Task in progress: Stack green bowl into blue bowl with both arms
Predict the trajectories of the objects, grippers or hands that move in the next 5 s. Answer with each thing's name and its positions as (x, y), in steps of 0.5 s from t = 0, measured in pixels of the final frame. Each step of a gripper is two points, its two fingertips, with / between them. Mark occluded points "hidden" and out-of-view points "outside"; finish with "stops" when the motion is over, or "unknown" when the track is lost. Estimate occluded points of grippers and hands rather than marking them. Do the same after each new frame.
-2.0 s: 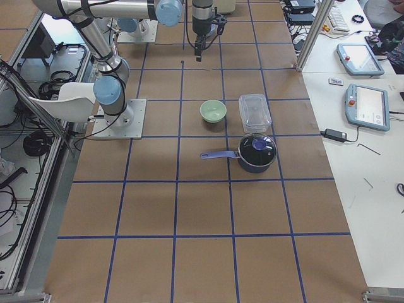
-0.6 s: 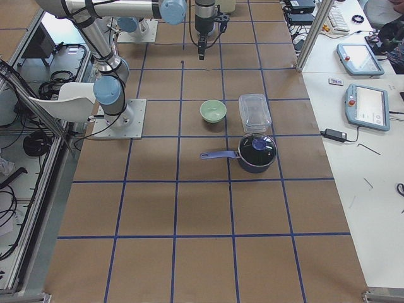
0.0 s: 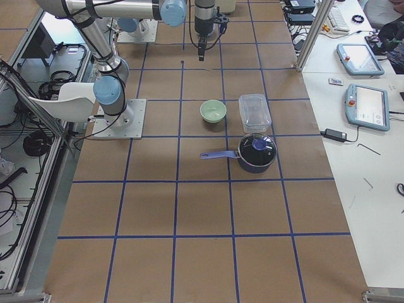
robot's left gripper: outside outside outside outside (211, 2)/(213, 9) (207, 17)/(208, 23) (204, 23)/(205, 29) (206, 29)/(206, 29) (209, 31)/(209, 32) (211, 45)/(211, 45) (213, 58)/(213, 58)
robot's right gripper: (204, 49)/(201, 61) (204, 49)/(202, 61) (204, 49)/(202, 61) (204, 49)/(202, 61) (204, 49)/(202, 61) (211, 59)/(209, 71) (217, 77)/(215, 88) (216, 89)/(213, 101) (213, 98)/(211, 109) (212, 104)/(210, 111) (212, 107)/(212, 109)

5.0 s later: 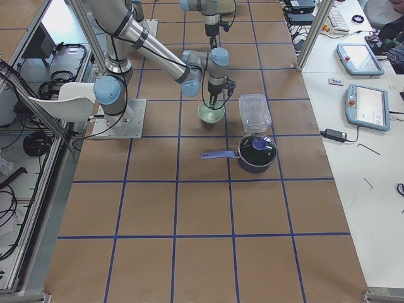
green bowl: (211, 112) (215, 107) (219, 102) (221, 99) (222, 95) (222, 90) (222, 71) (220, 64) (218, 59) stops
robot's left gripper: (213, 57)/(213, 57) (215, 58)/(215, 58) (215, 59)/(215, 59) (214, 60)/(214, 60) (217, 53)/(218, 58) (222, 23)/(223, 30) outside/(214, 1) outside stops
robot's right gripper: (212, 107)/(211, 109) (217, 104)/(217, 104) (221, 96)/(221, 96) (223, 93)/(223, 93) (225, 89)/(225, 90) (226, 83)/(225, 83) (228, 67)/(227, 67) (224, 58)/(223, 59) (224, 55)/(223, 56) stops

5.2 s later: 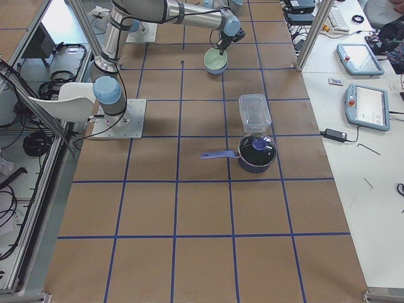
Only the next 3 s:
robot's right gripper: (222, 55)/(220, 56) (228, 49)/(222, 54) (237, 43)/(231, 51) (236, 43)/(234, 53) (226, 44)/(227, 56) (213, 44)/(213, 56) (211, 43)/(211, 56)

